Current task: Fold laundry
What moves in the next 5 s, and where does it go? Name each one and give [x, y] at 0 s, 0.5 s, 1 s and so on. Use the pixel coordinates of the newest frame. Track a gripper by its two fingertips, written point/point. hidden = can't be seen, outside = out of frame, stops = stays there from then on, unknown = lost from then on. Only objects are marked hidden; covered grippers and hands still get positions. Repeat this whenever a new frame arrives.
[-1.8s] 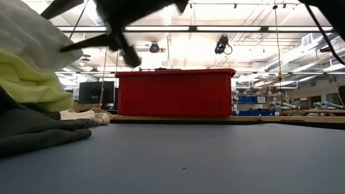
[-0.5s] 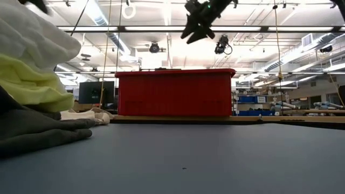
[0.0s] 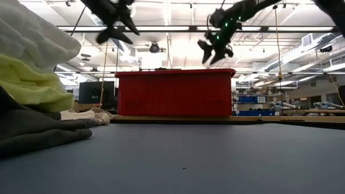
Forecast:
red plastic bin: [175, 93] [176, 93] [180, 92] [185, 91] [189, 92] [191, 95] [195, 95] stops
robot's left gripper: [131, 44]/[138, 36] [142, 67]/[147, 63] [145, 71]/[149, 65] [164, 61]/[168, 52] [145, 62]/[151, 57] [144, 76]/[149, 71] [151, 70]/[156, 63] [152, 71]/[157, 65] [146, 64]/[151, 58] [146, 51]/[151, 45] [157, 29]/[161, 21]
robot's right gripper: [202, 63]/[209, 65] [205, 75]/[213, 77] [215, 79]/[222, 80] [234, 73]/[239, 74] [202, 60]/[208, 63] [203, 65]/[208, 69] [215, 53]/[219, 59] [197, 76]/[202, 78] [203, 111]/[209, 113] [200, 84]/[200, 85] [206, 5]/[206, 6]

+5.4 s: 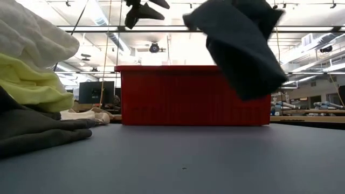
navy shorts: [241, 41] [235, 82] [242, 102] [245, 96] [265, 92] [286, 97] [286, 109] [286, 110] [286, 111] [276, 98] [264, 82]
robot's left gripper: [165, 18]/[169, 8] [160, 44]/[160, 37] [145, 40]/[141, 30] [135, 43]/[132, 33] [133, 83]/[135, 71] [187, 46]/[191, 32] [217, 83]/[224, 62] [218, 111]/[224, 93] [222, 95]/[222, 94] [210, 49]/[210, 48] outside
robot's right gripper: [227, 8]/[227, 9] [228, 57]/[229, 58] [239, 68]/[244, 71] [233, 43]/[239, 47] [287, 55]/[291, 62] [278, 56]/[267, 68] [327, 71]/[312, 86] outside outside outside outside

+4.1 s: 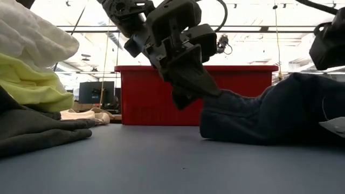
navy shorts: [286, 111] [273, 95] [261, 78] [249, 62] [253, 62] [256, 54] [252, 51] [243, 56] [225, 54] [195, 44] [202, 69]
robot's left gripper: [219, 96]/[219, 95] [208, 33]/[208, 33] outside outside outside outside outside outside [201, 8]/outside outside [187, 18]/[187, 17]
robot's right gripper: outside outside outside outside outside outside outside outside outside [213, 2]/[213, 2] [223, 9]/[223, 11]

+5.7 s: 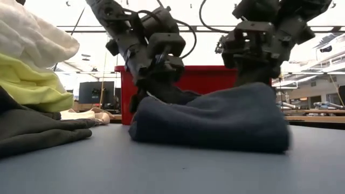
navy shorts: [211, 120] [207, 120] [203, 120] [192, 118] [170, 110] [133, 55] [83, 18] [45, 1] [31, 4] [19, 6] [21, 6]
robot's left gripper: [175, 116]/[177, 112] [152, 93]/[161, 78] [136, 124]/[158, 101] [168, 133]/[181, 107] [171, 108]/[171, 107] [139, 53]/[140, 53] outside outside outside outside outside
robot's right gripper: [233, 100]/[235, 107] [230, 80]/[244, 96] [246, 78]/[269, 99] [232, 111]/[260, 134] [196, 127]/[201, 133] [164, 52]/[165, 54] outside outside outside outside [66, 2]/[77, 32]

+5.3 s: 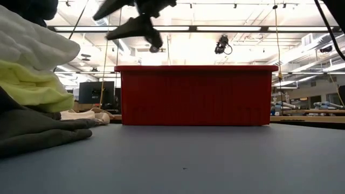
bright blue drawstring shorts: hidden hidden hidden hidden hidden hidden [217, 72] [241, 36] [285, 44] [254, 91] [281, 86]
robot's left gripper: outside outside [105, 10]/[111, 2] [161, 49]/[164, 44] [168, 84]/[171, 79] [166, 82]/[169, 78] [177, 47]/[178, 42] [199, 17]/[201, 10] outside outside [180, 9]/outside
robot's right gripper: [97, 19]/[108, 38] [148, 21]/[154, 32] [180, 48]/[185, 53] [207, 75]/[213, 78] [221, 99]/[227, 100] [225, 119]/[228, 119] [213, 65]/[213, 65] [233, 6]/[233, 7] outside [242, 46]/[242, 46] [262, 22]/[259, 31]

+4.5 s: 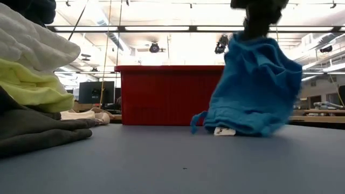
bright blue drawstring shorts: [254, 91] [281, 86] [288, 137] [286, 139] [284, 141] [282, 142] [281, 143] [281, 143] [261, 151] [232, 73] [283, 70]
robot's left gripper: outside [180, 9]/outside [161, 54]/[168, 46] [177, 94]/[184, 83] [185, 117]/[194, 100] [194, 120]/[201, 104] [192, 129]/[197, 120] [195, 124]/[196, 122] [196, 122]/[200, 117] [185, 26]/[186, 8] [187, 17]/[185, 0]
robot's right gripper: [242, 46]/[242, 46] [262, 22]/[259, 31] [240, 45]/[245, 70] [261, 111]/[272, 122] [240, 117]/[251, 131] [228, 113]/[233, 120] [223, 108]/[226, 113] [230, 111]/[242, 126] [230, 105]/[231, 107] outside outside

